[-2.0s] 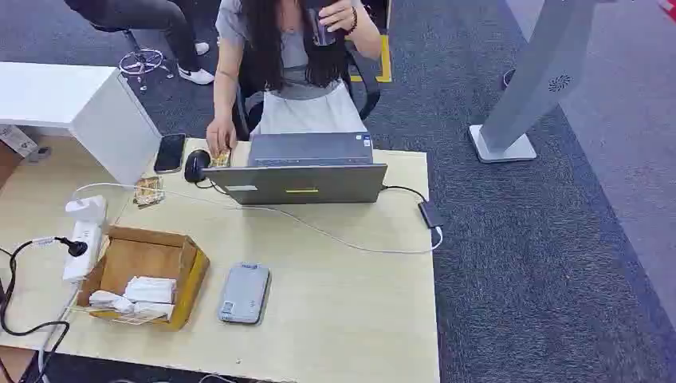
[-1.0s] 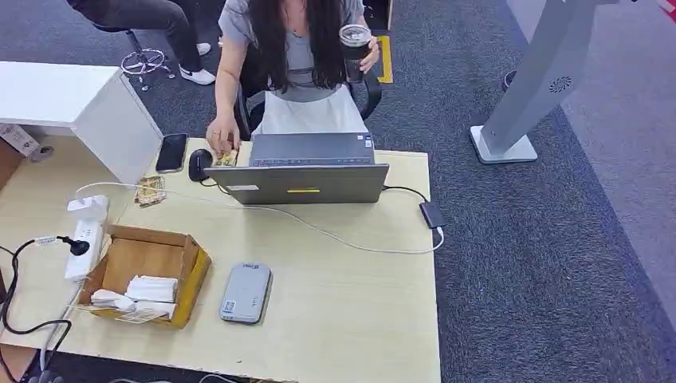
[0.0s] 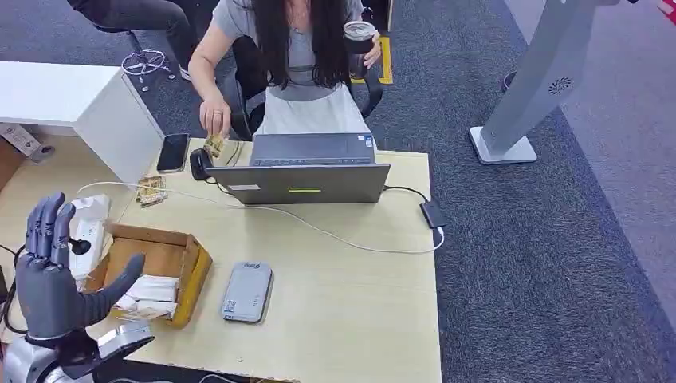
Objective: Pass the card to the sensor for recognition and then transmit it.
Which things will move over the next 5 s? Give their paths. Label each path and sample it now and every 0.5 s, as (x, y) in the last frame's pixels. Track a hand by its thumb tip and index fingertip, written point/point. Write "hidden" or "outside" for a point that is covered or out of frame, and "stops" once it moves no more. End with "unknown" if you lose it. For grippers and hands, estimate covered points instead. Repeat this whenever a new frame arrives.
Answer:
yellow printed card: (214, 145) (187, 169) (160, 193) hidden hidden hidden hidden hidden hidden hidden hidden
dark lidded cup: (358, 48) (366, 37) (374, 26) (378, 26) (379, 35) (381, 41) (383, 45) (383, 45) (382, 46) (381, 45) (376, 51)
left robot hand: (139, 257)/(70, 205) (140, 240)/(99, 181) (141, 224)/(129, 157) (147, 209)/(147, 161) (157, 197)/(157, 183) (158, 197)/(159, 183) (167, 205)/(169, 192) (212, 245)/(216, 232) (241, 269)/(247, 257) (244, 276)/(249, 264) (242, 285)/(246, 272)
human hand on the left: (226, 134)/(217, 138) (202, 155)/(194, 160) (179, 175)/(171, 183) (178, 172)/(170, 180) (193, 152)/(185, 161) (226, 160)/(212, 164) (214, 162)/(200, 166) (211, 162)/(198, 167) (210, 162)/(197, 167) (214, 161)/(202, 166) (227, 146)/(215, 152)
human hand on the right: (369, 35)/(369, 55) (366, 27)/(377, 39) (363, 20)/(386, 23) (363, 23)/(391, 23) (363, 34)/(393, 34) (364, 37)/(395, 40) (367, 39)/(397, 43) (367, 40)/(396, 44) (366, 40)/(396, 44) (365, 40)/(395, 43) (361, 45)/(390, 49)
background person's hand: outside outside outside outside (116, 24)/(111, 34) (111, 42)/(106, 52) (120, 53)/(114, 63) (128, 49)/(122, 58) (134, 46)/(128, 55) stops

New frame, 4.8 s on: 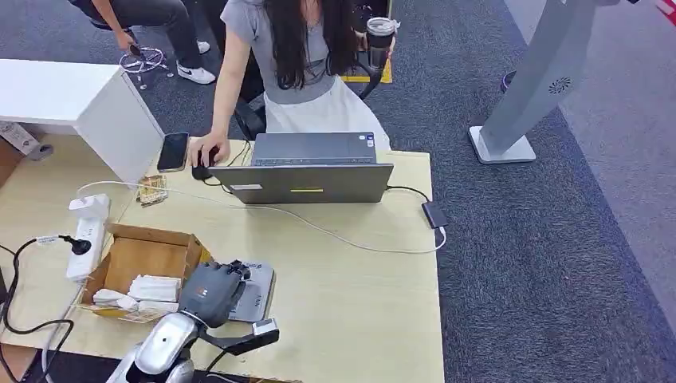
yellow printed card: hidden hidden hidden hidden hidden (167, 164) (139, 116) (112, 68) (117, 82) (217, 127) (237, 153)
dark lidded cup: (380, 44) (370, 61) (360, 78) (350, 91) (342, 97) (347, 95) (356, 91) (365, 87) (365, 87) (366, 88) (358, 89)
grey laptop: (301, 169) (301, 169) (301, 169) (303, 169) (309, 168) (318, 169) stops
left robot hand: (242, 285)/(246, 272) (242, 285)/(247, 272) (243, 285)/(247, 272) (237, 272)/(242, 260) (216, 236)/(219, 222) (170, 177)/(168, 162) (140, 127)/(136, 111) (110, 76)/(103, 59) (121, 97)/(111, 43) (137, 120)/(125, 55) (185, 239)/(185, 197)
human hand on the left: (219, 160)/(206, 165) (239, 125)/(228, 133) (259, 91)/(250, 102) (274, 94)/(261, 108) (276, 143)/(257, 160) (259, 136)/(245, 153) (200, 87)/(190, 104) (142, 38)/(135, 55) (115, 69)/(124, 88) (216, 117)/(214, 128) (239, 140)/(226, 154)
human hand on the right: (364, 39)/(394, 42) (357, 54)/(383, 59) (350, 68)/(373, 76) (342, 80)/(363, 88) (334, 84)/(356, 93) (338, 83)/(360, 93) (346, 80)/(370, 89) (353, 77)/(380, 85) (351, 77)/(379, 85) (352, 78)/(380, 86) (347, 77)/(372, 86)

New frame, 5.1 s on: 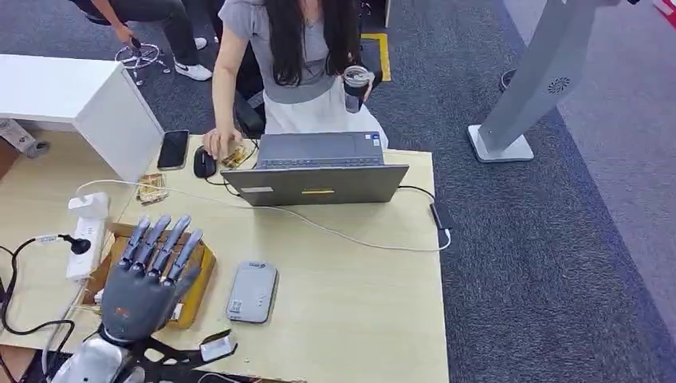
dark lidded cup: (356, 89) (345, 78) (334, 63) (323, 63) (314, 74) (308, 77) (303, 78) (302, 80) (302, 82) stops
left robot hand: (196, 268)/(199, 232) (199, 308)/(194, 275) (200, 335)/(192, 295) (185, 374)/(176, 311) (165, 369)/(167, 306) (149, 353)/(143, 293) (132, 338)/(114, 281) (151, 321)/(132, 266) (169, 315)/(153, 260) (170, 321)/(158, 269) (169, 321)/(161, 279)
human hand on the left: (238, 143)/(224, 158) (233, 149)/(214, 160) (232, 151)/(214, 161) (232, 151)/(214, 160) (233, 149)/(216, 157) (251, 124)/(241, 133) (272, 95)/(271, 104) (288, 88)/(295, 98) (297, 89)/(310, 98) stops
human hand on the right: (345, 77)/(370, 86) (337, 68)/(358, 77) (328, 52)/(346, 62) (326, 50)/(331, 67) (323, 57)/(320, 70) (318, 61)/(312, 70) (314, 63)/(304, 71) (313, 66)/(303, 74) (310, 65)/(298, 71) (306, 64)/(294, 68) (308, 70)/(300, 82)

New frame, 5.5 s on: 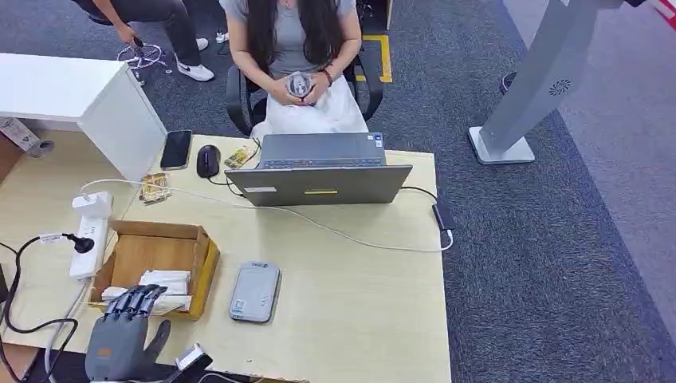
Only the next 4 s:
small brownish card: hidden hidden hidden (165, 257) (158, 208) (149, 146) (147, 117) (202, 136) (242, 147)
dark lidded cup: (299, 87) (298, 87) (301, 84) (305, 82) (310, 84) (316, 86) (320, 88) (316, 87) (314, 86)
yellow cardboard box with white packets: (154, 270) (150, 281) stops
left robot hand: (167, 322)/(164, 289) (165, 312)/(166, 303) (164, 289)/(160, 280) (163, 265)/(154, 256) (156, 211)/(149, 202) (148, 149)/(143, 139) (150, 121)/(146, 110) (165, 172)/(148, 138) (174, 206)/(147, 157)
human hand on the left: (289, 88)/(302, 103) (288, 88)/(301, 103) (292, 76)/(304, 96) (295, 64)/(308, 89) (245, 75)/(255, 97) (182, 92)/(188, 109) (146, 110)/(153, 123) (206, 124)/(204, 134) (249, 131)/(241, 141)
human hand on the right: (311, 76)/(305, 96) (309, 76)/(303, 94) (308, 69)/(304, 88) (307, 63)/(304, 82) (310, 66)/(308, 86) (315, 72)/(312, 92) (318, 76)/(314, 96) (315, 74)/(309, 92) (313, 73)/(306, 90)

